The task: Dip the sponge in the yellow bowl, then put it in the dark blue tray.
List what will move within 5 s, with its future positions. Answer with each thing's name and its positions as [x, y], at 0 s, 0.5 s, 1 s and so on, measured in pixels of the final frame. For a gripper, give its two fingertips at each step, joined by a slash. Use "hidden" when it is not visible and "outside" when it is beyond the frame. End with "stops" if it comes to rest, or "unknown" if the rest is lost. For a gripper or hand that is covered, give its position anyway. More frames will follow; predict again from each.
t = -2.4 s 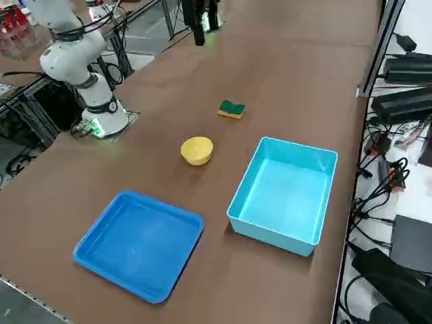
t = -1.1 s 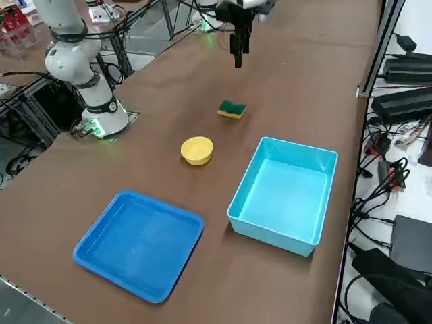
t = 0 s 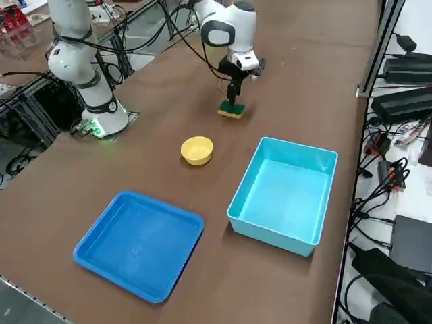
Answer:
green and yellow sponge: [232, 109] [231, 110] [231, 110] [231, 110] [228, 109] [215, 108] [205, 118] [197, 131] [191, 142] [193, 145] [195, 149]
gripper: [232, 107]/[238, 95] [231, 113]/[237, 102] [228, 118]/[234, 106] [228, 118]/[233, 108] [227, 116]/[232, 108] [211, 113]/[216, 104] [193, 129]/[199, 119] [184, 143]/[191, 132] [186, 150]/[193, 139] [189, 156]/[196, 144] [190, 159]/[197, 148]

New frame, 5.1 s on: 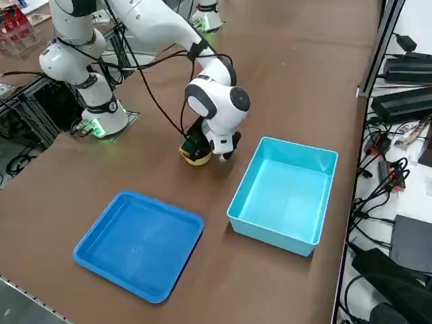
green and yellow sponge: [195, 150] [195, 146] [194, 141] [192, 132] [192, 132] [191, 132] [191, 135] [190, 137] [185, 140] [167, 159] hidden
gripper: [190, 159]/[197, 148] [190, 159]/[197, 148] [189, 151]/[196, 140] [186, 142]/[193, 130] [185, 142]/[192, 130] [185, 142]/[192, 131] [186, 146]/[193, 134] [185, 147]/[193, 136] [184, 147]/[192, 136] [166, 162]/[177, 151] [130, 198]/[143, 184]

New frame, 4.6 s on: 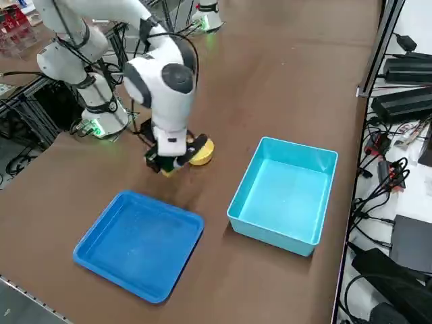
green and yellow sponge: [163, 164] hidden hidden hidden hidden hidden [133, 240] stops
gripper: [158, 169]/[170, 158] [123, 210]/[136, 195] [121, 241]/[133, 225] [125, 250]/[138, 233] [124, 252]/[140, 229] [123, 254]/[141, 228] [131, 217]/[149, 189] [174, 144]/[191, 117] [200, 83]/[216, 60] [208, 54]/[222, 37] [200, 43]/[213, 27]

